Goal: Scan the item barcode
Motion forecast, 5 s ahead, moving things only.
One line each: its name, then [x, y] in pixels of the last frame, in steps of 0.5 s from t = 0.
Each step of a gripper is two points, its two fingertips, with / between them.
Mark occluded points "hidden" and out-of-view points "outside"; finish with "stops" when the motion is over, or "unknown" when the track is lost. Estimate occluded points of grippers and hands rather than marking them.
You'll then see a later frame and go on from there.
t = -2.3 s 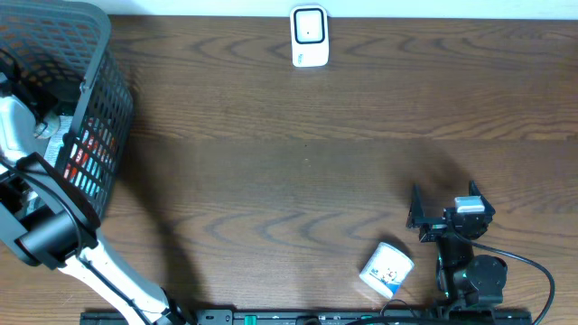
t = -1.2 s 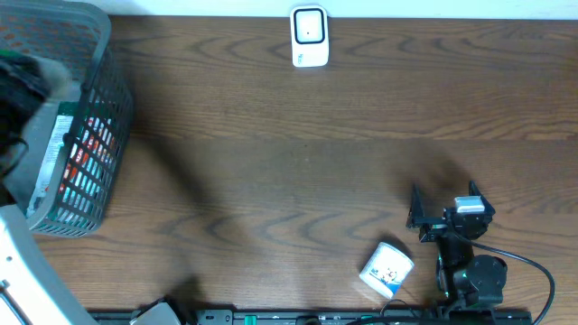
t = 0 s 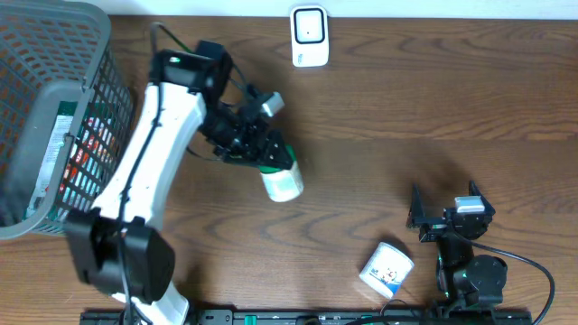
white jar with green lid: [281, 174] [305, 196] [311, 205] [311, 208] [311, 208] [311, 203] [315, 194] [324, 189] [315, 190] [322, 189] [312, 195]
robot's left gripper: [266, 166]/[289, 168] [299, 193]/[313, 196] [302, 201]/[310, 208] [308, 193]/[310, 207] [307, 198]/[308, 214] [306, 191]/[310, 208] [303, 178]/[314, 199] [294, 167]/[314, 184] [302, 146]/[308, 148] [327, 162]/[333, 163] [324, 177]/[331, 178]

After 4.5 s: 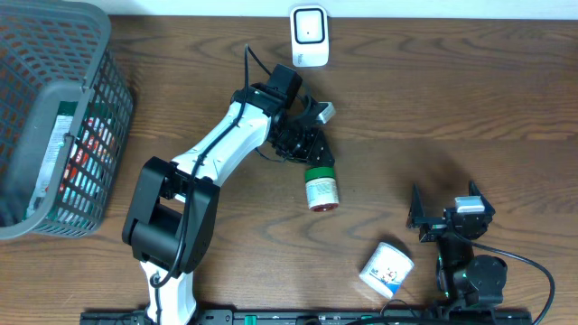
white jar with green lid: [322, 189] [312, 195] [309, 202] [306, 199] [305, 195] [305, 196] [306, 198] [303, 193] [303, 192] [307, 200] [305, 197]
robot's left gripper: [327, 162]/[333, 163] [324, 177]/[331, 178] [310, 183]/[317, 184] [284, 147]/[292, 149] [172, 64]/[181, 63] outside outside outside/[10, 78] [8, 107]/[26, 96] [3, 110]/[32, 90] [25, 146]/[64, 122]

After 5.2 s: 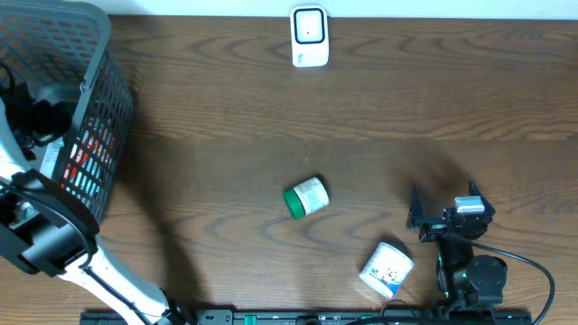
robot's left gripper: [37, 156]/[77, 136] [57, 170]/[93, 153] [59, 182]/[95, 164] [71, 189]/[96, 177] [59, 163]/[65, 160] [49, 168]/[75, 154] [60, 168]/[86, 151] [61, 164]/[85, 147] [51, 155]/[73, 136] [58, 156]/[69, 146] [59, 155]/[67, 147]

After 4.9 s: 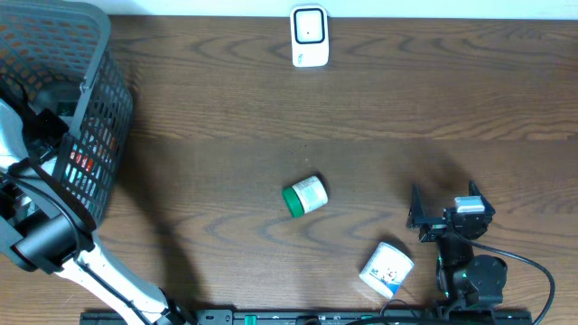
red Nescafe stick sachet: [70, 153] [70, 154] [72, 128] [76, 61] [179, 51] [298, 94] [349, 140] [367, 171] stops
light teal packet: [83, 176] [81, 172] [80, 167] [78, 160] stops
robot's left gripper: [60, 151]/[64, 148] [63, 155]/[67, 152] [37, 132]/[39, 131] [35, 38]/[37, 37] [192, 33]/[192, 33] [327, 94]/[327, 93] [355, 138]/[364, 137] [339, 131]/[364, 136] [157, 37]/[203, 34] outside/[21, 97] [36, 151]/[65, 126]

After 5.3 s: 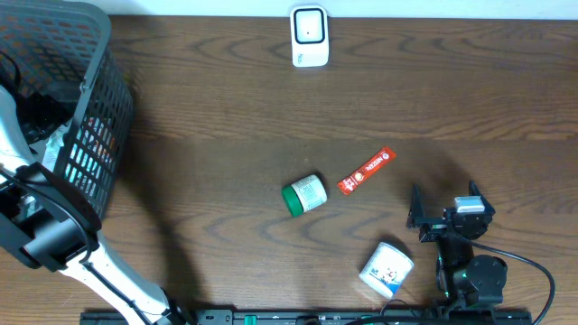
light teal packet: [78, 157] [78, 157] [76, 155] [29, 107] [164, 83] [282, 113] [340, 153] stops
robot's left gripper: [36, 152]/[64, 127] [58, 164]/[83, 142] [59, 152]/[71, 142] outside/[13, 71] [168, 84]/[186, 80] [284, 107]/[299, 107] [334, 146]/[348, 149] [324, 148]/[351, 152] [337, 144]/[338, 145] [328, 158]/[329, 159] [338, 145]/[339, 145]

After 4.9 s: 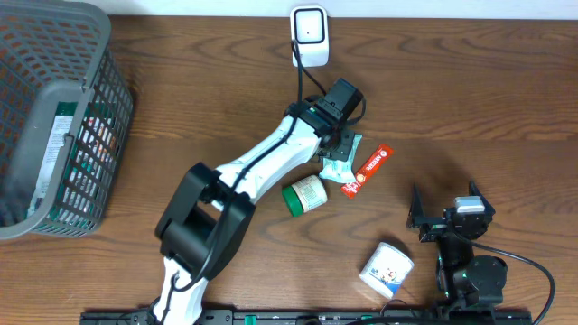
small orange and white packet: [98, 138] [98, 138] [98, 138] [98, 138] [98, 138] [98, 138] [98, 138] [98, 138] [94, 138] [84, 136] [47, 126]
robot's left gripper: [333, 147]/[335, 147] [345, 159]/[346, 159] [342, 162]/[343, 162] [227, 42]/[232, 42] [12, 89]/[46, 60] [35, 129]/[51, 95] [74, 144]/[87, 112] [93, 156]/[105, 126] [98, 148]/[103, 135] [89, 142]/[90, 138] [24, 120]/[25, 116]

